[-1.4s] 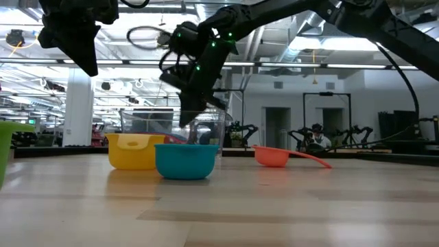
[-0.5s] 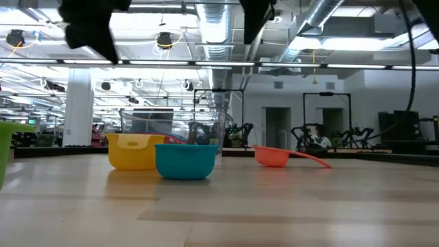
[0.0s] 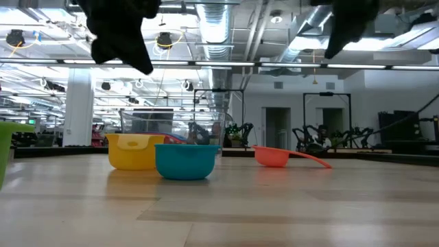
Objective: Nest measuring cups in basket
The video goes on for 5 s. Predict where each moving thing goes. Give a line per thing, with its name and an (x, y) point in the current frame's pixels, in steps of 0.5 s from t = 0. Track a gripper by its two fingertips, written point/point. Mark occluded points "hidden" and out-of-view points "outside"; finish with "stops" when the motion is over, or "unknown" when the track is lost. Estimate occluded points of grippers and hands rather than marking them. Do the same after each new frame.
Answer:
yellow measuring cup: (135, 151) (135, 151) (135, 151) (135, 151) (135, 151) (135, 151) (140, 151) (136, 151) (144, 64) (168, 58) (163, 84)
teal measuring cup: (187, 161) (187, 161) (187, 161) (187, 161) (187, 161) (187, 161) (188, 161) (200, 159) (241, 160) stops
robot's left gripper: (148, 72)/(148, 72) (135, 121)/(135, 121) (145, 94)/(145, 94) (102, 105)/(97, 105) (117, 112)/(92, 113) (130, 138)/(105, 141) (142, 144)/(120, 148) (123, 147)/(119, 148) (139, 60)/(139, 60) (166, 56)/(166, 56) (153, 105)/(153, 105)
robot's right gripper: (324, 58)/(324, 59) (348, 67)/(347, 68) (355, 70)/(355, 71) (341, 68)/(341, 68) (317, 67)/(317, 68) (316, 68)/(317, 69) (318, 69)/(319, 69) (322, 72)/(322, 72) stops

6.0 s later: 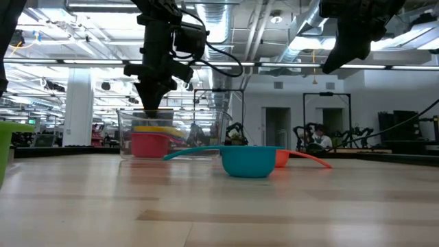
green measuring cup: (5, 150) (5, 150) (5, 150) (5, 150) (5, 150) (5, 150) (26, 156) (90, 160) (139, 152) stops
robot's left gripper: (150, 116)/(148, 116) (143, 98)/(142, 97) (106, 52)/(104, 44) (130, 20)/(126, 7) (45, 64)/(32, 44) outside outside (120, 142)/(120, 142) (116, 97)/(116, 97) (69, 63)/(69, 63) (66, 25)/(66, 25)
robot's right gripper: (322, 72)/(322, 72) (322, 72)/(322, 72) (322, 72)/(322, 72) (317, 66)/(317, 67) (326, 63)/(325, 65) (326, 63)/(326, 64) (326, 63)/(326, 64) (326, 63)/(326, 64) (326, 63)/(326, 64) (319, 57)/(319, 58) outside

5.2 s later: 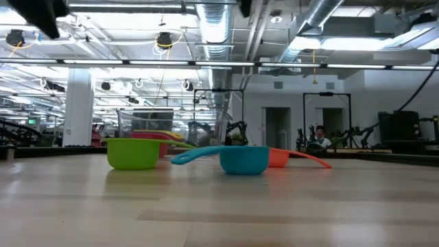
green measuring cup: (139, 152) (139, 152) (139, 152) (139, 152) (139, 152) (141, 142) (144, 124) (148, 107) (158, 64) (162, 87) (161, 100)
robot's left gripper: (57, 37)/(57, 37) (44, 42)/(44, 42) (44, 40)/(44, 40) (48, 40)/(48, 40) (48, 40)/(48, 40) (48, 40)/(48, 40) (48, 39)/(48, 39) (48, 40)/(48, 40) (54, 40)/(54, 40) (63, 39)/(63, 39) (63, 39)/(63, 39)
robot's right gripper: outside (144, 39)/(145, 40) (131, 87)/(133, 89) (134, 87)/(135, 95) (139, 108)/(137, 112) (135, 118)/(133, 119) (130, 152)/(127, 150) (139, 141)/(139, 140) (143, 37)/(143, 37) (154, 77)/(155, 77) (149, 93)/(149, 93)

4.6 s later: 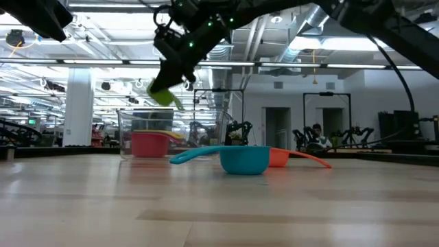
green measuring cup: (163, 95) (160, 102) (158, 109) (157, 113) (155, 119) (154, 133) stops
robot's left gripper: (63, 39)/(63, 39) (63, 39)/(63, 39) (62, 39)/(62, 39) (60, 39)/(60, 39) (60, 39)/(60, 39) (59, 39)/(59, 39) (54, 40)/(54, 40) (54, 40)/(54, 40) (61, 38)/(61, 38) (70, 39)/(70, 39) (69, 41)/(69, 41)
robot's right gripper: (149, 86)/(150, 86) (147, 96)/(147, 97) (146, 108)/(147, 108) (144, 108)/(145, 108) (142, 107)/(145, 108) (144, 110)/(148, 111) (164, 51)/(169, 56) (252, 16)/(256, 19) (290, 72)/(293, 72) (242, 117)/(246, 120) (225, 126)/(228, 130)

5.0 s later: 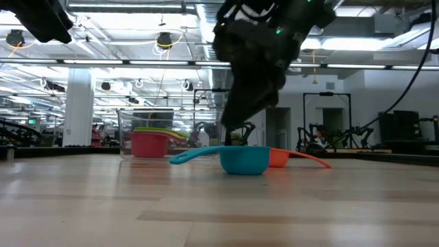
teal measuring cup: (236, 159) (241, 159) (249, 159) (251, 158) (251, 158) (251, 158) (233, 157) stops
robot's left gripper: (69, 41)/(69, 41) (62, 41)/(62, 41) (62, 41)/(62, 41) (62, 40)/(62, 40) (62, 40)/(62, 40) (62, 40)/(62, 40) (57, 41)/(57, 41) (57, 42)/(57, 42) (58, 41)/(58, 41) (80, 39)/(80, 39) (90, 47)/(90, 47)
robot's right gripper: (225, 126)/(228, 130) (240, 154)/(244, 156) (247, 159)/(248, 158) (219, 122)/(220, 125) (226, 122)/(230, 125) (225, 122)/(236, 126) (218, 143)/(228, 147) (197, 121)/(206, 125) (221, 124)/(218, 123) (239, 131)/(232, 130) (264, 94)/(258, 97)

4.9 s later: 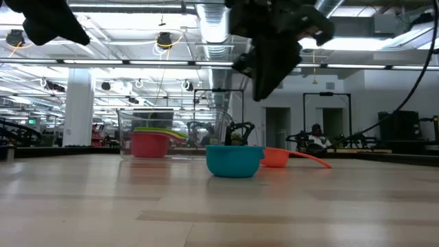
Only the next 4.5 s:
teal measuring cup: (235, 161) (235, 161) (235, 161) (235, 161) (236, 161) (237, 161) (237, 161) (237, 161) (230, 159) (195, 88)
robot's left gripper: (88, 42)/(88, 42) (98, 56)/(98, 56) (97, 56)/(97, 56) (95, 57)/(95, 57) (90, 58)/(90, 58) (90, 58)/(90, 58) (90, 58)/(90, 58) (92, 56)/(92, 56) stops
robot's right gripper: (259, 99)/(253, 102) (239, 41)/(234, 46) (229, 57)/(216, 67) (199, 82)/(187, 91) (215, 146)/(200, 148) (237, 151)/(222, 152) (229, 148)/(213, 149) (223, 146)/(207, 147) (216, 163)/(206, 161) (187, 102)/(187, 102)

